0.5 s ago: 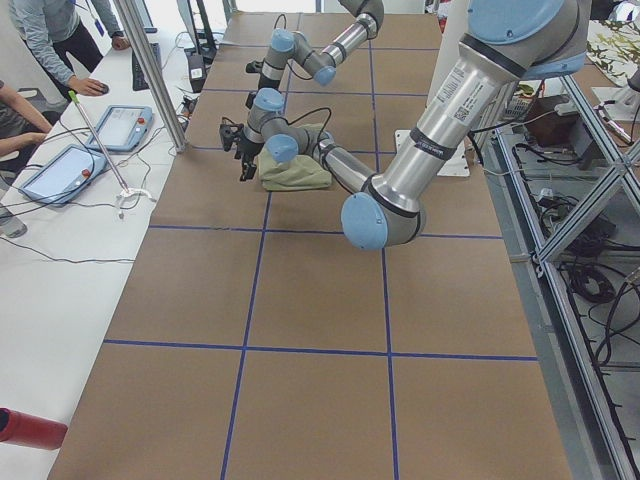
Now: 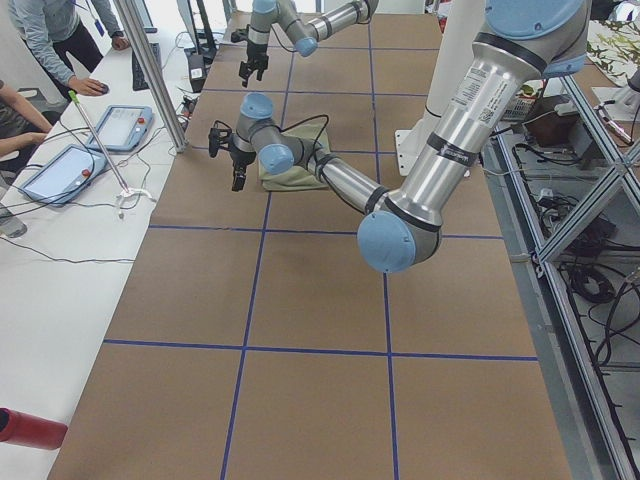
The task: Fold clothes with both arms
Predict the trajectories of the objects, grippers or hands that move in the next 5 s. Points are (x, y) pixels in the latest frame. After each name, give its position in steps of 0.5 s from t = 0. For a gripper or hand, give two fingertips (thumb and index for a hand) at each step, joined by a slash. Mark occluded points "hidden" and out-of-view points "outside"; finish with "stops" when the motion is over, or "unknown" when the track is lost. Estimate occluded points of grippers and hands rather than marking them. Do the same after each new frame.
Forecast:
hand of person in dark T-shirt on the right: outside outside outside outside outside outside outside outside outside (116, 52)/(126, 46) (146, 42)/(154, 40)
robot's left gripper: (235, 190)/(236, 169) (225, 221)/(234, 198) (211, 268)/(232, 245) (223, 302)/(246, 277) (222, 334)/(245, 307) (240, 358)/(257, 325) (257, 340)/(271, 306) stops
robot's right gripper: (246, 88)/(259, 83) (262, 48)/(267, 39) (289, 27)/(287, 18) (310, 17)/(305, 10) (315, 13)/(311, 6) (319, 14)/(316, 7) (321, 12)/(320, 5) (325, 10)/(325, 2) (319, 7)/outside (319, 14)/(321, 6) (323, 15)/(323, 7)

